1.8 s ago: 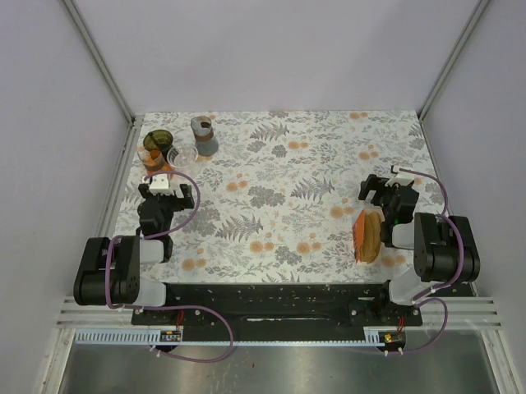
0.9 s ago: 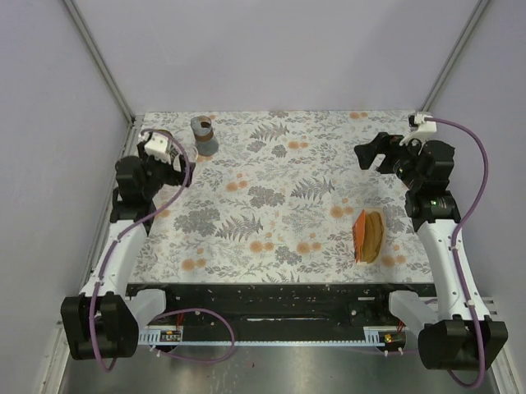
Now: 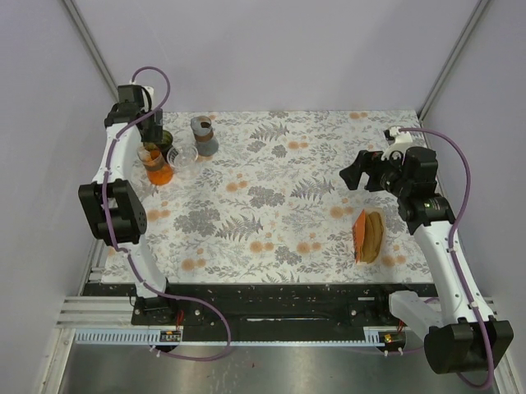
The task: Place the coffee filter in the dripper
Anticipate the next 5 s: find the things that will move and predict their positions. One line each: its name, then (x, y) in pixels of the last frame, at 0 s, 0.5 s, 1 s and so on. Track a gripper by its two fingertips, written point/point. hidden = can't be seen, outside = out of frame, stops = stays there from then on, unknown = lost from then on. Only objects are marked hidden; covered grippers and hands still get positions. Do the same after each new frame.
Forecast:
orange glass carafe: (156, 165) (156, 165) (159, 160) (152, 184) (189, 205) (216, 207) (220, 206) stops
clear glass dripper: (182, 158) (182, 158) (186, 157) (186, 157) (186, 157) hidden (186, 157) (186, 157) (188, 155) (193, 156) (197, 160)
robot's left gripper: (135, 139)/(156, 140) (131, 150)/(146, 150) (141, 150)/(143, 150) (140, 172)/(142, 172) (182, 191)/(183, 192) (229, 194)/(229, 194) (202, 157)/(217, 163) (164, 146)/(185, 145) (166, 157)/(179, 156) (174, 161)/(174, 161) (172, 157)/(172, 157)
robot's right gripper: (341, 172)/(365, 170) (340, 173)/(364, 170) (339, 173)/(363, 170) (339, 174)/(362, 171) (348, 178)/(372, 179) (348, 178)/(372, 178) (317, 178)/(339, 173) (303, 183)/(325, 177) (298, 186)/(319, 179) (287, 191)/(308, 183) (233, 172)/(251, 163)

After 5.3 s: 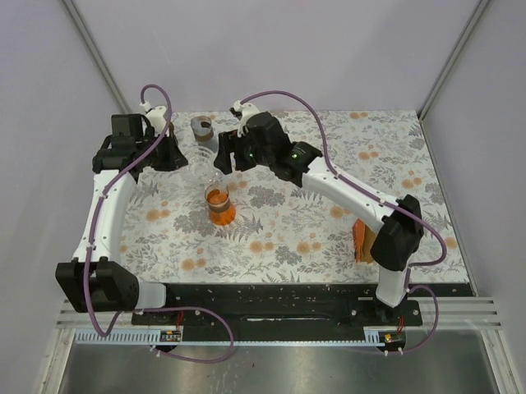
orange glass carafe: (219, 205) (219, 205) (219, 205) (220, 205) (228, 207) (253, 210) (268, 203) stops
clear glass dripper: (199, 162) (207, 168) (226, 175) (258, 162) (262, 171) (272, 180) (288, 186) (269, 174) (268, 182) stops
robot's left gripper: (186, 162)/(186, 162) (192, 163)/(193, 163) (187, 162)/(205, 165) (185, 187)/(197, 187) (203, 206)/(212, 207) (235, 216)/(243, 220) (251, 205)/(261, 211) (203, 186)/(218, 191) (200, 189)/(217, 194) stops
robot's right gripper: (215, 164)/(234, 157) (218, 163)/(218, 163) (234, 166)/(234, 166) (274, 157)/(274, 157) (275, 162)/(275, 162) (286, 173)/(286, 173) (305, 176)/(305, 176) (280, 166)/(280, 166) (278, 174)/(278, 174) (277, 171)/(277, 171) (271, 171)/(282, 168)

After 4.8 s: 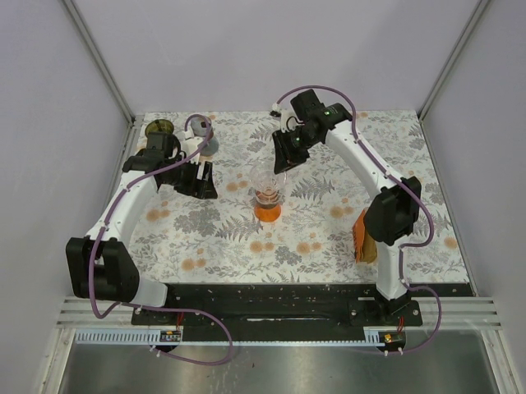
orange pack of filters: (368, 236) (368, 236) (368, 236) (368, 236) (360, 231) (356, 226) stops
brown paper coffee filter: (371, 236) (371, 236) (371, 236) (371, 236) (361, 230) (355, 226) stops
robot's right gripper: (275, 173)/(280, 172) (282, 160)/(298, 154) (355, 195)/(364, 194) (365, 210)/(370, 209) (368, 208)/(375, 207) (364, 210)/(372, 209) (365, 209)/(373, 208) (364, 213)/(370, 213) (362, 206)/(368, 207) (364, 213)/(370, 215) (364, 212)/(369, 213)

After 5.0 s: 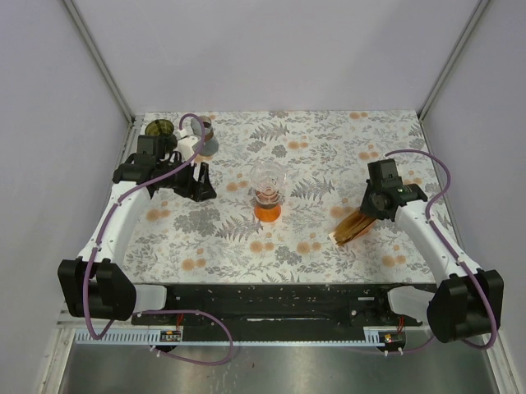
brown paper coffee filter: (354, 225) (353, 224) (352, 223) (351, 220) (337, 201) (321, 184) (320, 178) (317, 182) (302, 176) (259, 152) (255, 149)
robot's left gripper: (200, 188)/(216, 195) (201, 188)/(216, 195) (201, 188)/(216, 195) (200, 190)/(215, 197) (207, 162)/(223, 175) (284, 160)/(300, 189) (301, 161)/(318, 187) (306, 167)/(314, 179) (296, 171)/(296, 171) (252, 150)/(252, 150) (245, 148)/(245, 148)
robot's right gripper: (364, 211)/(369, 213) (367, 213)/(367, 213) (366, 210)/(366, 210) (361, 207)/(361, 207) (348, 186)/(348, 186) (330, 170)/(330, 170) (328, 163)/(328, 163) (327, 166)/(327, 166) (318, 166)/(319, 166) (267, 156)/(285, 154) (259, 151)/(265, 150)

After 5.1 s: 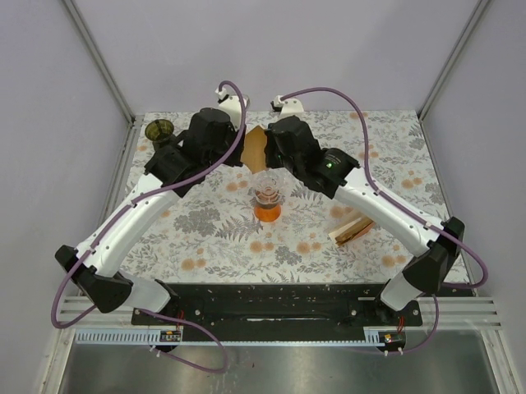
brown paper coffee filter: (255, 149) (261, 157) (262, 174) (263, 176) (267, 174) stops
robot's left gripper: (242, 147)/(242, 147) (243, 157)/(243, 157) (248, 172)/(248, 172) (249, 177)/(249, 177) (250, 180)/(251, 180) (244, 170)/(251, 174) (246, 173)/(253, 176) (247, 174)/(254, 177) (243, 167)/(257, 175) (220, 150)/(242, 161) (173, 163)/(200, 171)
robot's right gripper: (266, 149)/(266, 149) (277, 157)/(277, 157) (276, 177)/(276, 177) (275, 178)/(284, 175) (281, 169)/(281, 169) (278, 171)/(278, 171) (277, 172)/(277, 172) (277, 172)/(280, 172) (272, 166)/(282, 164) (274, 159)/(286, 153) (232, 207)/(234, 199)

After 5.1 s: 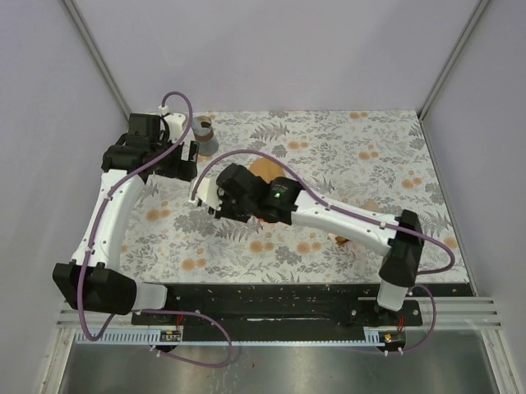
orange glass carafe: (267, 203) (267, 203) (273, 202) (294, 201) (306, 200) (314, 199) stops
clear glass dripper: (268, 181) (268, 181) (275, 181) (297, 178) (310, 177) (320, 176) (320, 176) (320, 176) (320, 176) hidden hidden
grey glass carafe: (205, 136) (205, 136) (205, 136) (205, 136) (205, 136) (205, 136) (205, 136) (205, 138) (210, 149) (218, 171) (227, 193)
brown paper coffee filter: (267, 174) (267, 174) (274, 173) (298, 171) (311, 171) (321, 170) stops
robot's left gripper: (168, 167)/(196, 173) (154, 167)/(183, 171) (154, 169)/(183, 172) (154, 169)/(183, 172) (161, 170)/(188, 173) (179, 137)/(202, 140) (181, 120)/(201, 119) (188, 130)/(199, 129) (197, 145)/(198, 145) (217, 183)/(218, 183) (217, 186)/(227, 192)
robot's right gripper: (229, 212)/(230, 205) (241, 218)/(241, 216) (254, 209)/(254, 208) (286, 202)/(287, 201) (298, 197)/(298, 195) (260, 189)/(268, 174) (253, 183)/(267, 163) (261, 194)/(276, 175) (261, 195)/(278, 175) (269, 187)/(291, 167) (272, 191)/(294, 171)

